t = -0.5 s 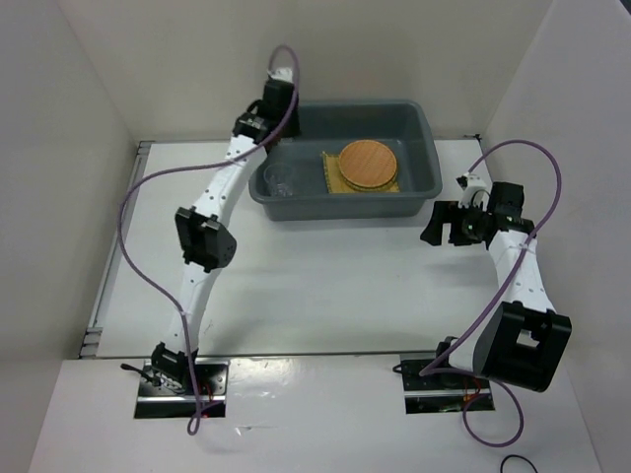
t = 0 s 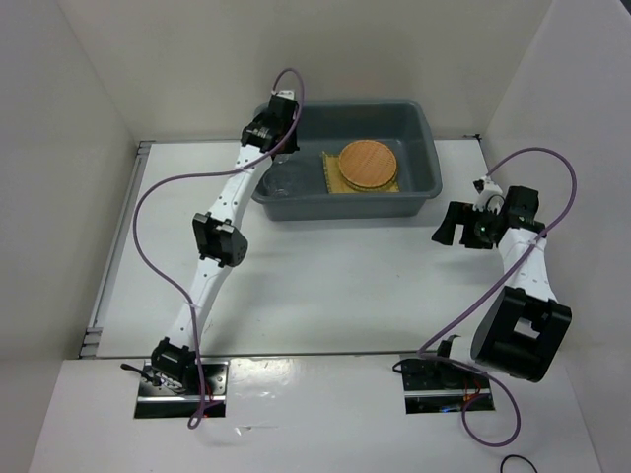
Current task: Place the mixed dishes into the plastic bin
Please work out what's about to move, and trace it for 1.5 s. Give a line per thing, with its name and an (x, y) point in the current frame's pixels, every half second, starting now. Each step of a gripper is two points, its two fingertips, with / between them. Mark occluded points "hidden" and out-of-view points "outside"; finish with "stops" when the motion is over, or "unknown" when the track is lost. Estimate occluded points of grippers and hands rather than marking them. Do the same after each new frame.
robot's left gripper: (288, 147)/(288, 147) (287, 155)/(292, 155) (268, 134)/(298, 134) (212, 72)/(253, 55)
robot's right gripper: (434, 237)/(460, 240) (437, 237)/(463, 242) (436, 238)/(462, 242) (449, 210)/(479, 210)

